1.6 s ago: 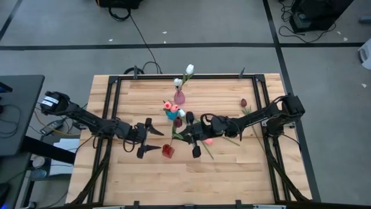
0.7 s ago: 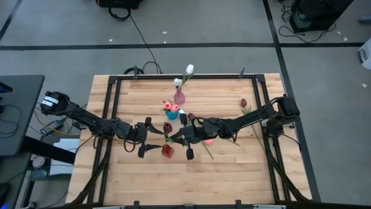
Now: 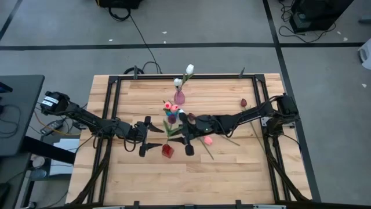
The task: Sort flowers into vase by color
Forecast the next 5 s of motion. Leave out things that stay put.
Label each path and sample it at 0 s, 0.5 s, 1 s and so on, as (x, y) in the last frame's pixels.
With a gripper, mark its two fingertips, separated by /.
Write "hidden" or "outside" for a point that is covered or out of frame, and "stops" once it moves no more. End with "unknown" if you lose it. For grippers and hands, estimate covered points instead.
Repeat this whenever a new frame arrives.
dark red tulip: (170, 130) (172, 132) (174, 134) (176, 135) stops
pink tulip: (192, 125) (192, 125) (192, 125) (192, 125) (192, 124) (193, 124) (198, 124) (202, 124) (202, 124) (201, 125) (197, 128)
robot's right gripper: (168, 141)/(168, 137) (175, 144)/(173, 136) (187, 127)/(189, 120) (188, 125)/(189, 118) (188, 127)/(189, 121) (192, 126)/(193, 123) (200, 124)/(201, 122) (208, 126)/(209, 121) (214, 131)/(216, 127) (218, 135)/(220, 131) (214, 132)/(215, 128)

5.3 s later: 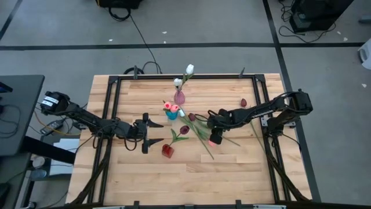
dark red tulip: (210, 129) (211, 125) (210, 116) (209, 108) (205, 100) (189, 97) (181, 96) (173, 101) (155, 113) (157, 127) (156, 130)
robot's left gripper: (163, 127)/(164, 139) (163, 126)/(164, 138) (164, 118)/(166, 130) (168, 130)/(170, 143) (168, 104)/(174, 118) (184, 100)/(188, 115) (186, 103)/(188, 111) (187, 107)/(187, 107) (167, 118)/(167, 118) (163, 138)/(163, 138) (164, 141)/(164, 141)
robot's right gripper: (212, 131)/(213, 127) (213, 127)/(214, 127) (216, 112)/(216, 112) (215, 112)/(215, 112) (206, 108)/(206, 108) (190, 104)/(190, 103) (183, 104)/(183, 104) (186, 108)/(185, 103) (211, 112)/(210, 105) (213, 118)/(213, 112) (212, 117)/(212, 111)

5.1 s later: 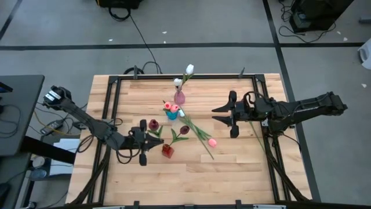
dark red tulip: (156, 131) (155, 128) (152, 135) (150, 139) (147, 138) (146, 137) (146, 137) (147, 137) (146, 138) (144, 139) (140, 139)
dark red tulip: (252, 122) (252, 122) (252, 122) (252, 122) (252, 122) (252, 122) (252, 122) (252, 122) (251, 122) (246, 121) (234, 120)
robot's left gripper: (164, 141)/(164, 141) (163, 139)/(163, 141) (163, 140)/(163, 149) (159, 141)/(159, 150) (153, 139)/(153, 147) (150, 131)/(152, 138) (150, 130)/(152, 137) (151, 130)/(153, 138) (150, 133)/(151, 141) (146, 126)/(148, 133) (140, 108)/(145, 115)
robot's right gripper: (212, 117)/(212, 111) (209, 118)/(209, 112) (206, 119)/(206, 114) (207, 122)/(207, 117) (214, 125)/(215, 121) (227, 126)/(229, 123) (249, 126)/(251, 122) (251, 125)/(254, 121) (251, 128)/(254, 123) (250, 126)/(251, 126) (239, 128)/(239, 128)

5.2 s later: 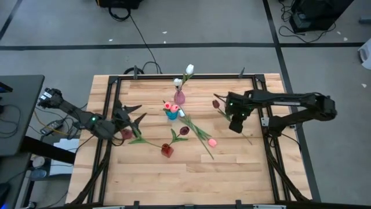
dark red tulip: (139, 139) (146, 144) (153, 177) stops
dark red tulip: (229, 119) (219, 102) (211, 102) (210, 110) (205, 115) (198, 117) (193, 119) (191, 120) (183, 128) (165, 132) (165, 133)
robot's left gripper: (142, 105)/(147, 112) (146, 100)/(151, 106) (150, 99)/(154, 106) (159, 115)/(160, 124) (173, 124)/(173, 134) (184, 123)/(185, 133) (186, 118)/(187, 128) (187, 124)/(187, 125) (182, 135)/(182, 135) (167, 140)/(167, 140) (165, 137)/(165, 137)
robot's right gripper: (233, 125)/(233, 125) (219, 110)/(219, 110) (212, 112)/(212, 112) (204, 117)/(204, 116) (202, 125)/(202, 125) (191, 130)/(191, 129) (188, 127)/(188, 127) (187, 125)/(187, 124) (198, 127)/(197, 122) (207, 121)/(207, 117) (204, 121)/(204, 118)

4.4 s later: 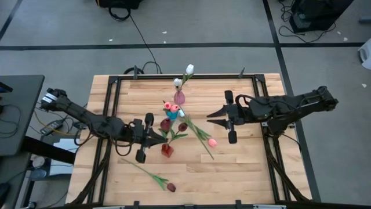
dark red tulip: (153, 177) (153, 177) (153, 177) (153, 177) (153, 177) (153, 177) (153, 177) (154, 175) (152, 162) (147, 145) (150, 142)
dark red tulip: (165, 131) (165, 133) (166, 134) (172, 134) stops
robot's left gripper: (167, 140)/(167, 140) (165, 137)/(165, 137) (165, 141)/(165, 142) (162, 140)/(161, 148) (154, 160)/(153, 167) (154, 168)/(153, 176) (153, 171)/(151, 178) (151, 174)/(151, 174) (158, 159)/(158, 159) (155, 142)/(155, 143) (159, 139)/(159, 139)
robot's right gripper: (208, 121)/(207, 117) (204, 121)/(204, 118) (204, 121)/(204, 118) (204, 122)/(204, 118) (205, 116)/(206, 113) (206, 116)/(206, 113) (206, 112)/(207, 109) stops

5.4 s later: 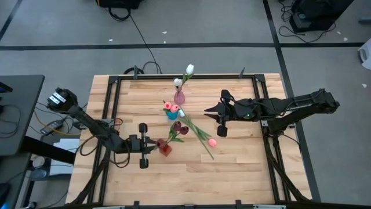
dark red tulip: (161, 145) (161, 138) (162, 132) (161, 127) (157, 126) stops
pink tulip: (197, 128) (197, 128) (197, 128) (197, 129) (197, 129) (199, 126) (212, 114) (211, 105) (201, 89) (195, 91) (190, 93)
robot's left gripper: (163, 143)/(163, 144) (163, 138)/(164, 146) (159, 137)/(160, 146) (153, 134)/(154, 143) (149, 134)/(151, 143) (150, 133)/(152, 143) (158, 138)/(160, 149) (171, 110)/(173, 121) (184, 96)/(183, 102) (192, 93)/(188, 96) (192, 96)/(192, 96)
robot's right gripper: (204, 114)/(205, 111) (200, 121)/(201, 118) (203, 130)/(204, 125) (207, 138)/(208, 133) (206, 141)/(207, 136) (209, 133)/(210, 133) (223, 122)/(223, 122) (218, 114)/(218, 114) (205, 102)/(205, 101) (196, 106)/(196, 105) (195, 106)/(195, 106)

